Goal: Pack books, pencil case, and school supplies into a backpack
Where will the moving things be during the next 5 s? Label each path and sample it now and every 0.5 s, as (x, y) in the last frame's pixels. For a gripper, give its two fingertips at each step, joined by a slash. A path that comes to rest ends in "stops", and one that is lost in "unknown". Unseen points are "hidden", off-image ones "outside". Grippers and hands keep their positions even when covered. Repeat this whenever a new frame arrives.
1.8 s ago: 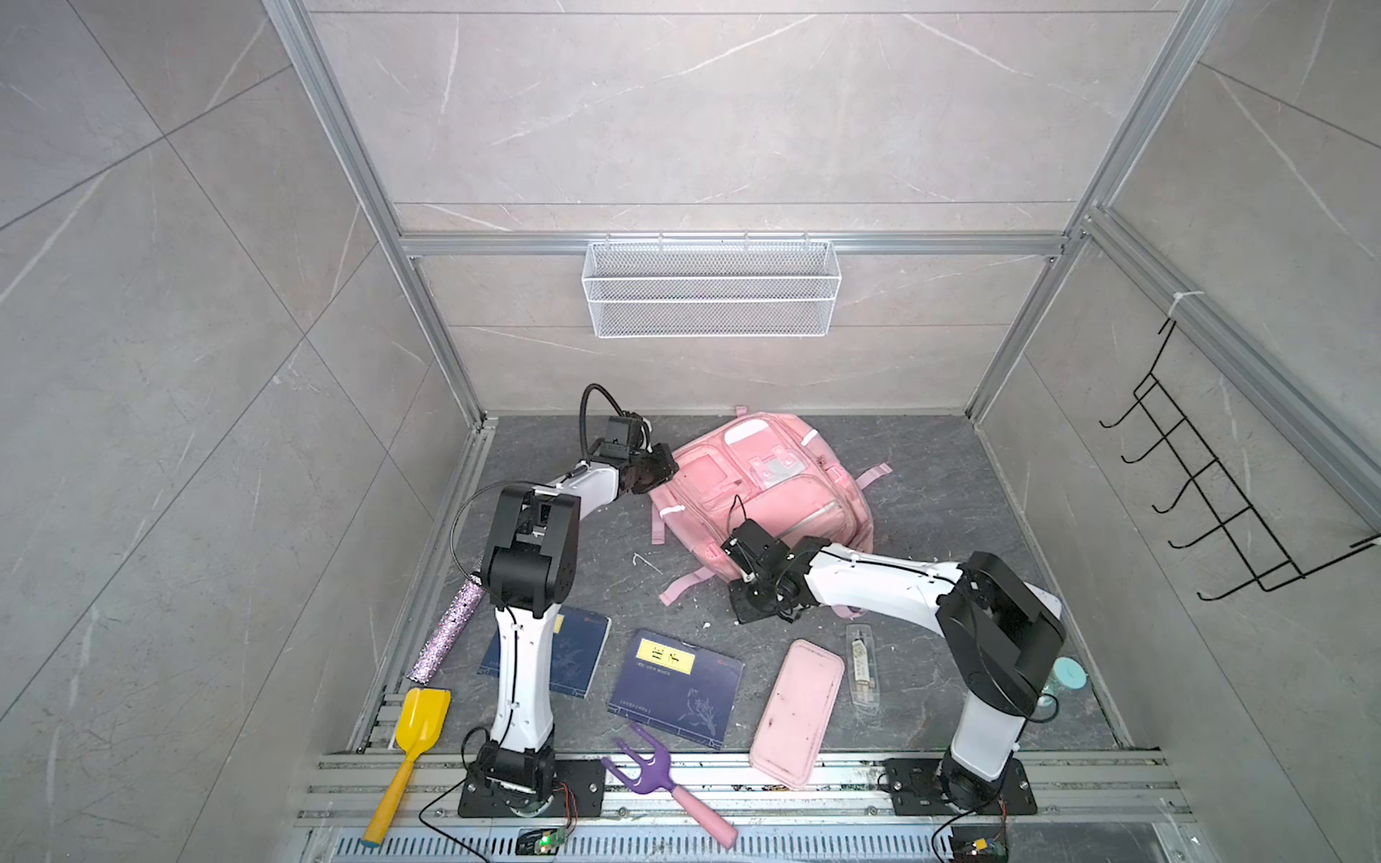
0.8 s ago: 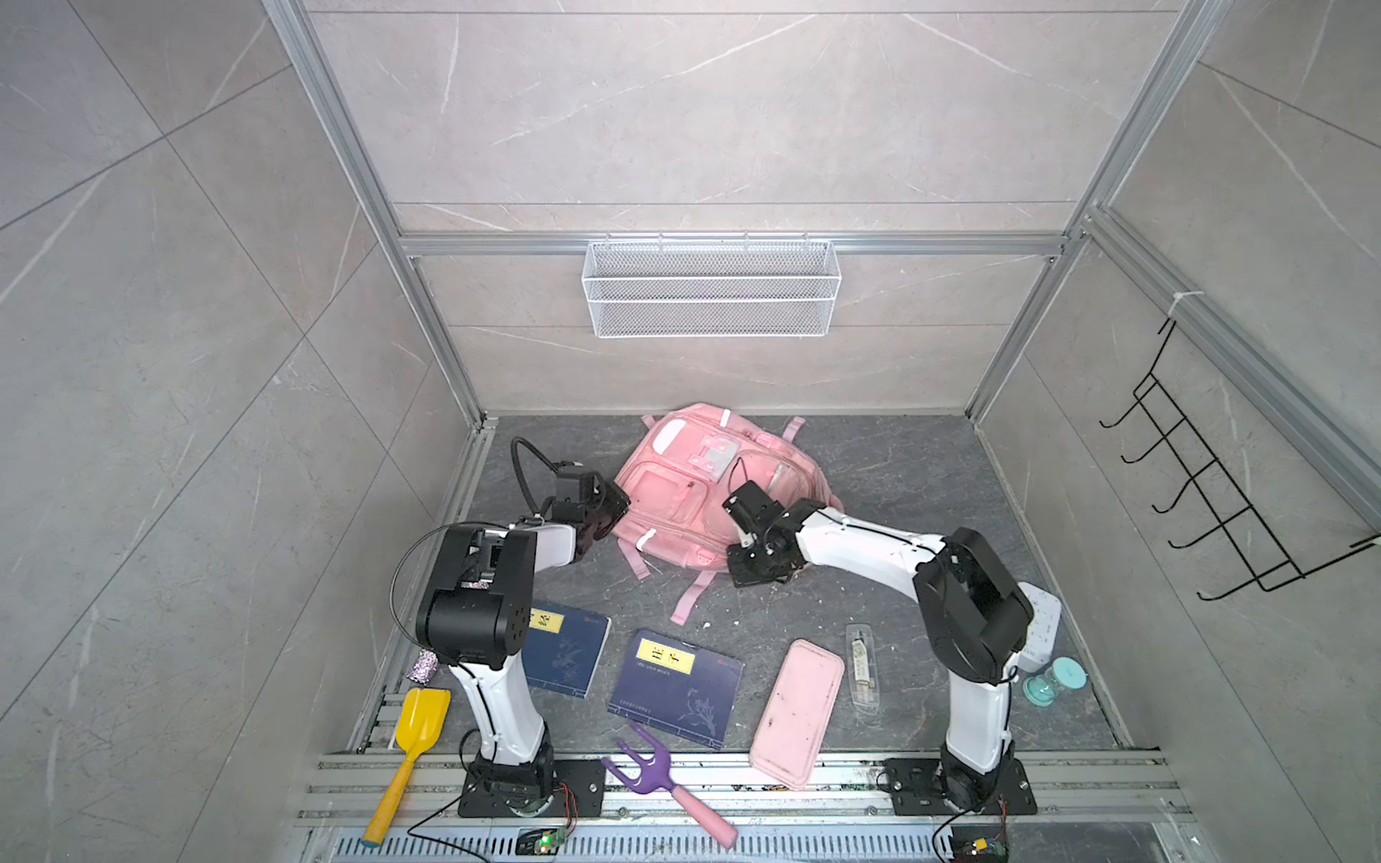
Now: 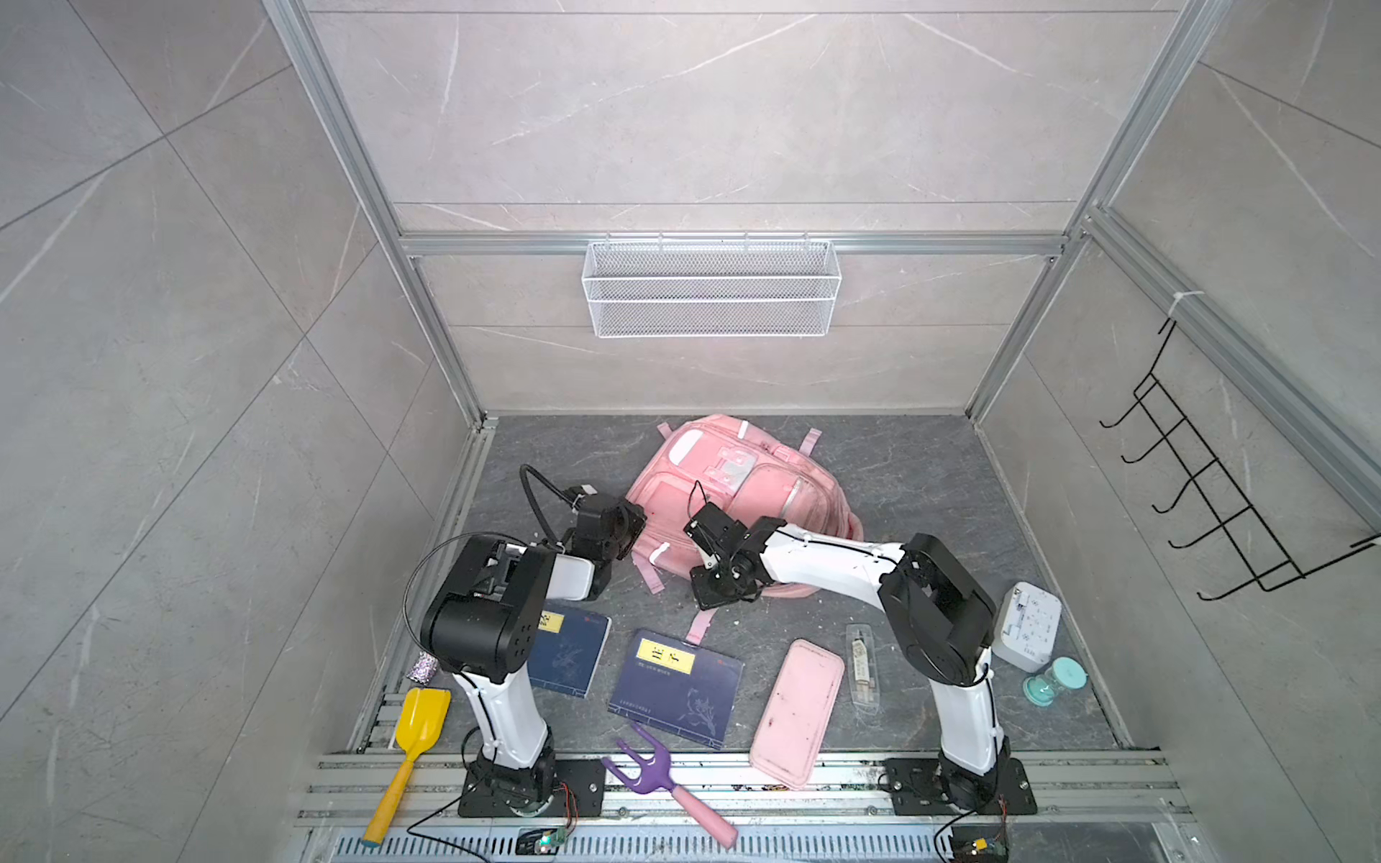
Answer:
navy book with yellow label: (548, 645) (548, 645) (548, 645) (548, 645) (548, 645) (548, 645) (548, 645) (548, 645) (576, 624) (602, 598) (602, 598)
robot's left gripper: (643, 510)/(643, 510) (639, 506)/(639, 506) (633, 510)/(647, 498) (610, 539)/(631, 525) (550, 647)/(573, 617) (535, 705)/(557, 671) (534, 712)/(551, 677) (537, 692)/(553, 658) (546, 657)/(564, 627) (571, 611)/(590, 588) (567, 618)/(590, 596)
robot's right gripper: (705, 598)/(708, 597) (696, 604)/(717, 599) (743, 572)/(796, 566) (735, 585)/(783, 576) (662, 604)/(702, 585) (602, 615)/(631, 596) (574, 621)/(601, 601) (575, 630)/(598, 614) (613, 637)/(626, 627) (627, 620)/(650, 609) (623, 594)/(642, 588)

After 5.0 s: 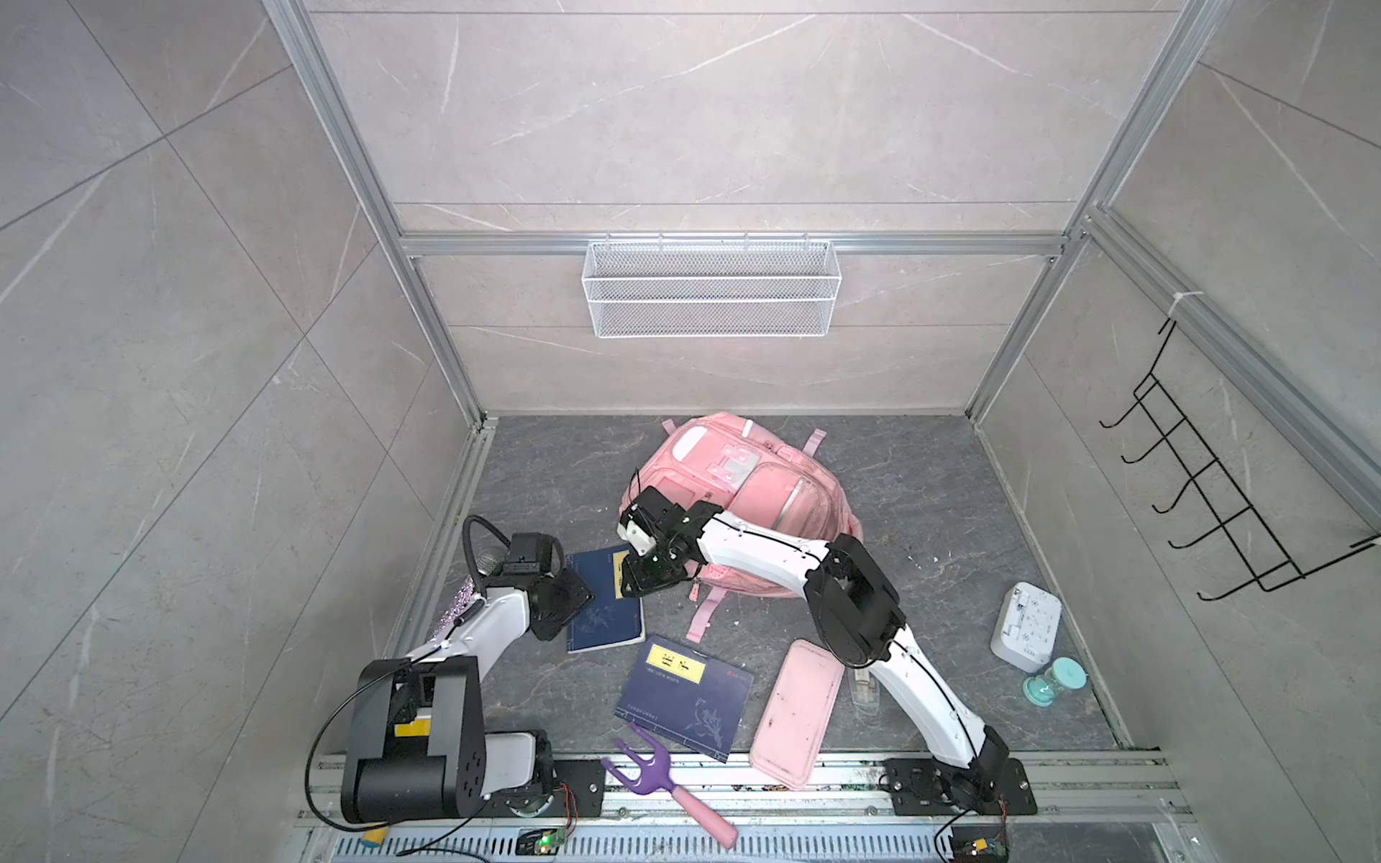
navy book with yellow label: (602, 598) (608, 591) (599, 601) (591, 608) (591, 608) (596, 604) (600, 598) (600, 591) (599, 578) (607, 550) (630, 517)
robot's left gripper: (567, 618)/(590, 596) (580, 606)/(599, 587) (595, 590)/(611, 574) (568, 614)/(590, 593) (553, 641)/(579, 617) (562, 621)/(585, 598) (570, 616)/(592, 595) (577, 592)/(597, 574) (588, 583)/(591, 580) (581, 543)/(583, 542) (608, 515)/(608, 514)
robot's right gripper: (623, 593)/(642, 588) (620, 580)/(637, 576) (613, 586)/(629, 581) (608, 591)/(624, 586) (611, 594)/(625, 589) (620, 593)/(629, 590) (627, 589)/(634, 586) (630, 587)/(637, 584) (626, 589)/(639, 583) (642, 595)/(665, 585) (683, 536)/(705, 539)

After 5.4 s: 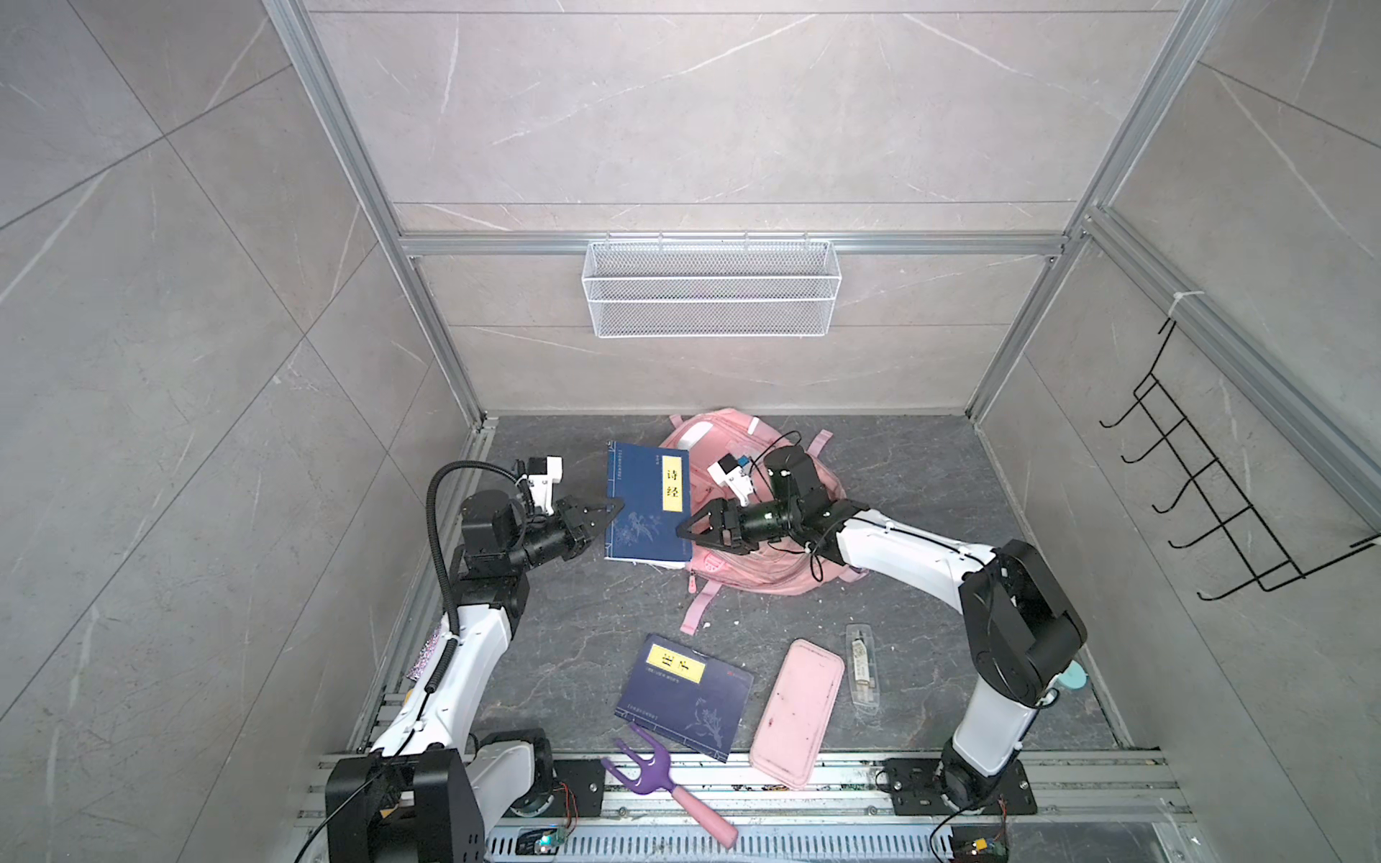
navy book with yellow label: (647, 505) (671, 507) (675, 507) (678, 503) (682, 510) (686, 518) (750, 518) (814, 518) (878, 521) (900, 529) (890, 528)
robot's left gripper: (621, 505)/(622, 504) (645, 506)/(645, 505) (648, 506)/(649, 505) (651, 501)/(651, 501) (653, 511)/(653, 511) (661, 516)/(662, 516) (663, 518)/(671, 510) (689, 506)/(709, 501) (774, 520)/(797, 529) (780, 531)/(798, 544) (784, 526)/(784, 526)
robot's right gripper: (678, 533)/(695, 541) (678, 500)/(684, 514) (693, 511)/(696, 528) (694, 501)/(690, 521) (695, 499)/(691, 514) (704, 515)/(707, 519) (715, 525)/(717, 526) (796, 517)/(799, 519) (887, 521)/(890, 523) (916, 533)/(920, 536) (902, 529)/(906, 531)

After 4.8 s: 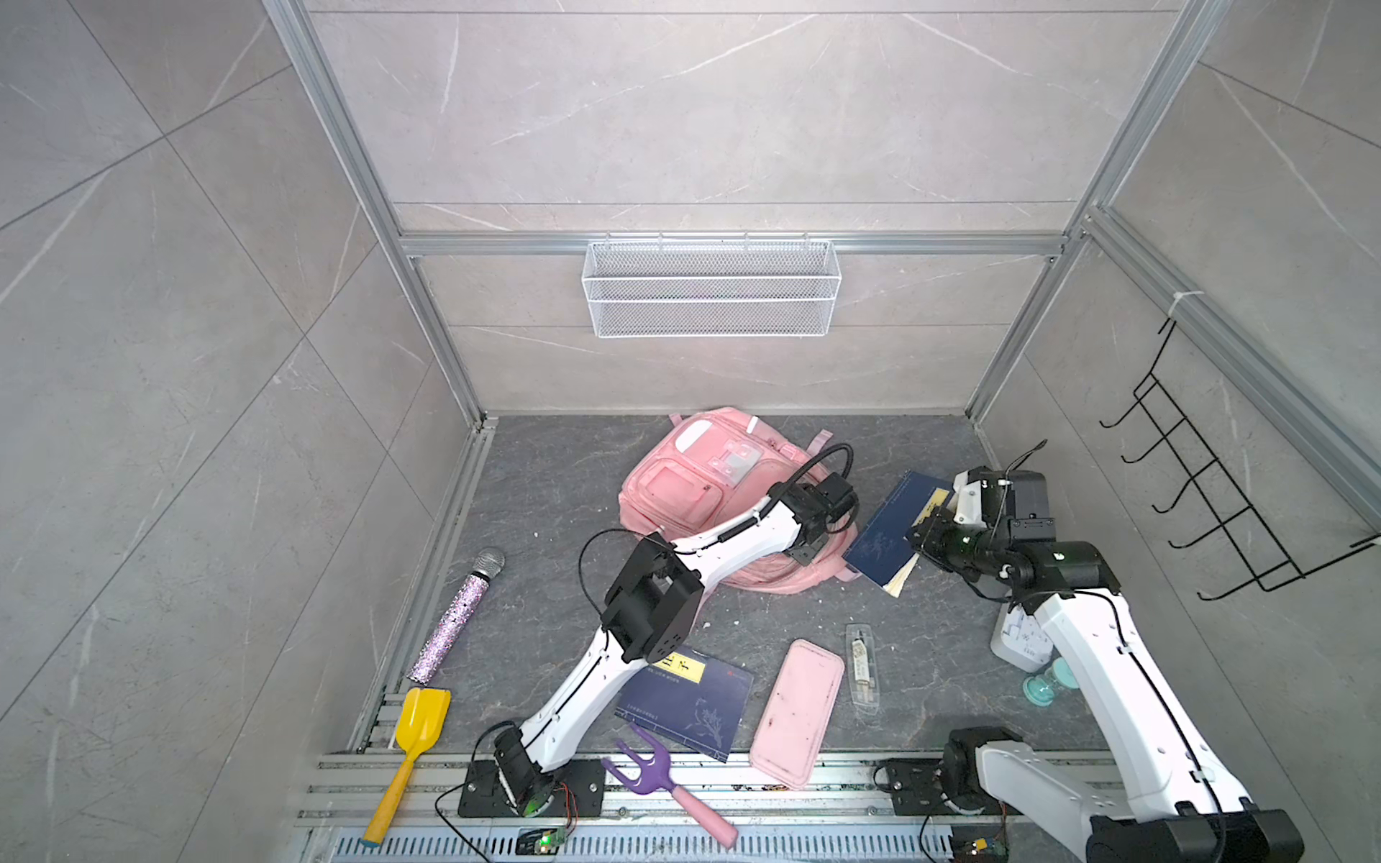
pink backpack: (738, 498) (734, 492) (732, 505) (731, 500) (730, 495) (728, 495) (727, 497) (725, 498) (721, 501) (716, 505) (710, 501)
navy book with yellow label: (898, 531) (878, 524) (850, 522) hidden hidden hidden hidden hidden hidden hidden hidden
robot's left gripper: (786, 537)/(786, 537) (768, 495)/(769, 495) (746, 477)/(747, 477) (743, 458)/(743, 458) (739, 453)/(739, 453) (737, 452)/(737, 452) (732, 453)/(732, 453) (730, 455)/(730, 455) (739, 486)/(739, 486) (730, 506)/(754, 506) (675, 543)/(703, 541)
robot's right gripper: (909, 533)/(913, 536) (892, 528)/(895, 530) (862, 523)/(865, 526) (802, 509)/(804, 512) (754, 483)/(756, 486) (711, 484)/(716, 493) (711, 486)/(730, 509) (749, 500)/(771, 519) (793, 531)/(828, 545) (800, 537)/(843, 546) (727, 645)/(764, 623)

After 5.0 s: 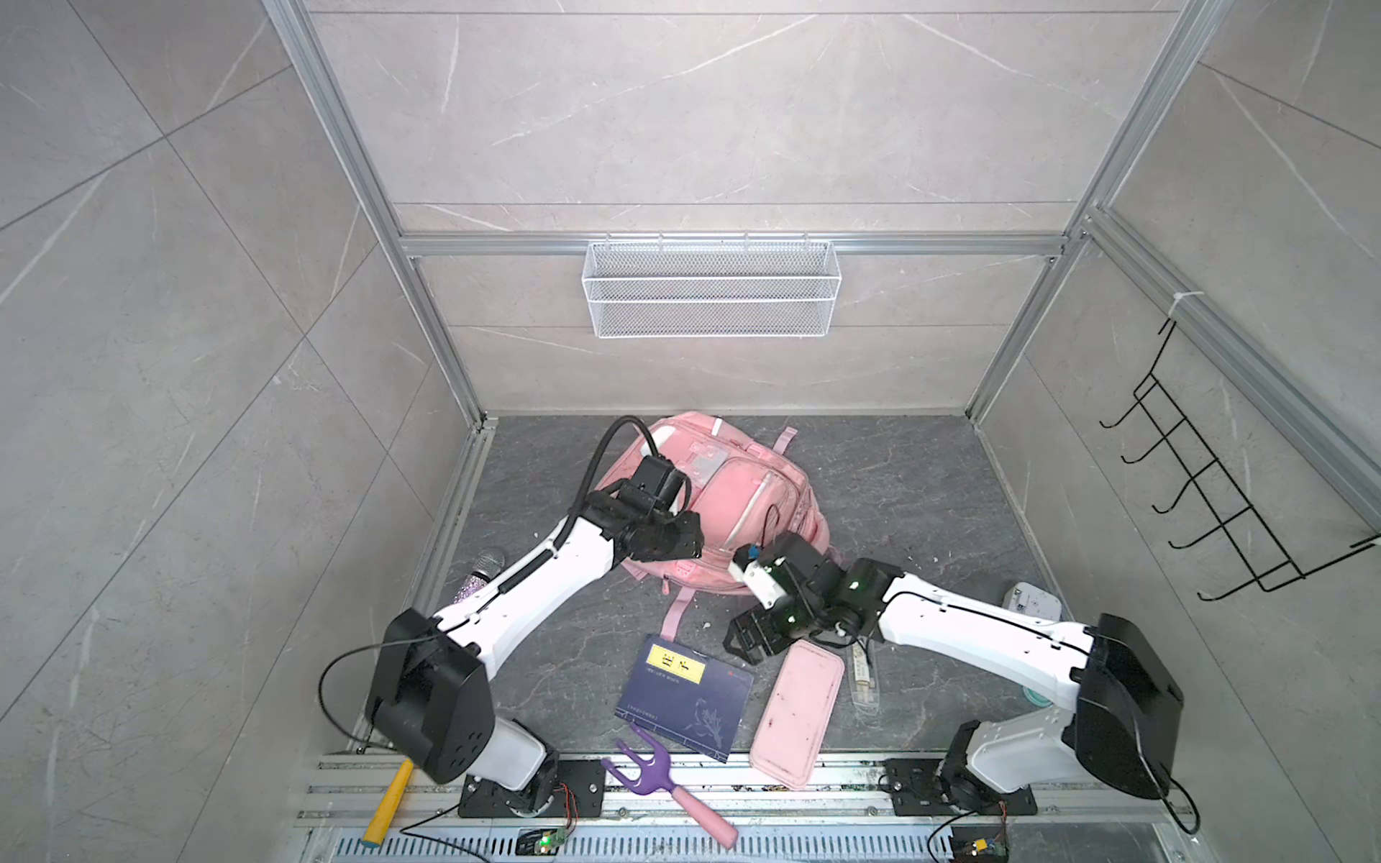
indigo book with yellow label: (684, 695) (684, 695) (684, 697) (678, 701) (678, 701) (678, 701) (678, 701) (674, 674) (654, 636) (638, 635) (642, 638)
robot's left gripper: (675, 543)/(703, 541) (629, 623)/(657, 616) (625, 637)/(651, 628) (617, 628)/(642, 617) (609, 622)/(635, 611) (607, 621)/(632, 610) (603, 624)/(628, 613) (596, 625)/(621, 613) (592, 627)/(616, 613) (585, 658)/(607, 639) (601, 655)/(621, 636)
robot's right gripper: (727, 645)/(764, 622) (712, 682)/(739, 658) (707, 686)/(731, 664) (707, 691)/(723, 675) (720, 676)/(734, 666) (710, 683)/(724, 674) (702, 685)/(709, 681) (695, 670)/(696, 670) (676, 626)/(677, 626) (661, 633)/(668, 633) (679, 634)/(699, 632)

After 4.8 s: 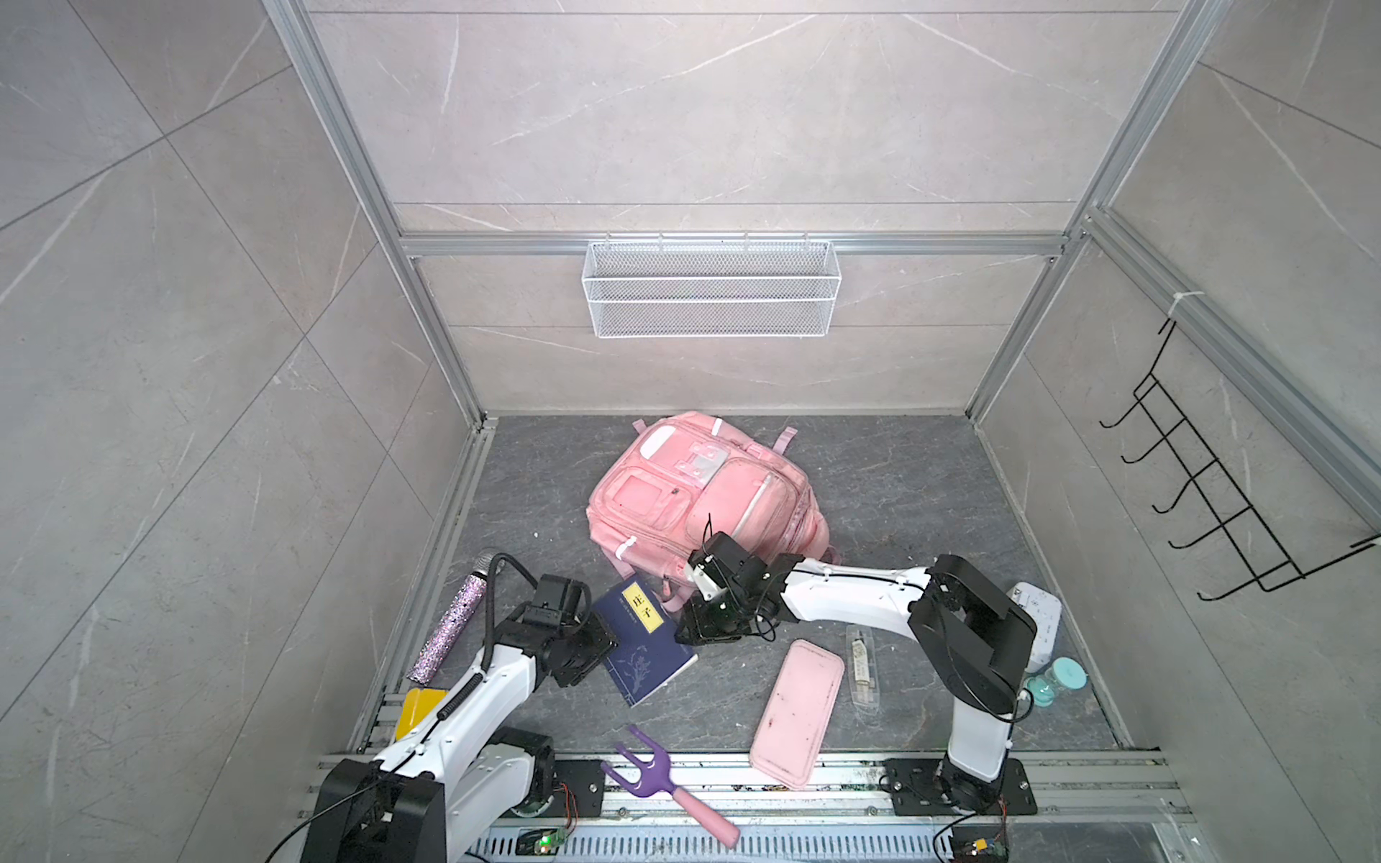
indigo book with yellow label: (641, 639) (643, 637) (645, 635) (645, 631) (641, 630) (628, 615) (631, 559) (673, 527) (718, 530) (736, 533) (737, 539)
robot's left gripper: (596, 660)/(617, 642) (603, 652)/(623, 633) (606, 649)/(626, 631) (611, 642)/(630, 625) (626, 630)/(642, 616) (624, 616)/(626, 615) (618, 549)/(620, 548) (666, 523)/(668, 522) (709, 526)/(710, 525) (725, 530)/(726, 530) (725, 536)/(725, 535)
robot's right gripper: (677, 639)/(697, 637) (668, 616)/(687, 615) (667, 624)/(680, 622) (669, 624)/(680, 622) (659, 630)/(670, 628) (656, 636)/(674, 631) (681, 603)/(704, 598) (718, 558)/(750, 553) (732, 534)/(757, 536) (736, 530)/(744, 539) (743, 534)/(745, 538)

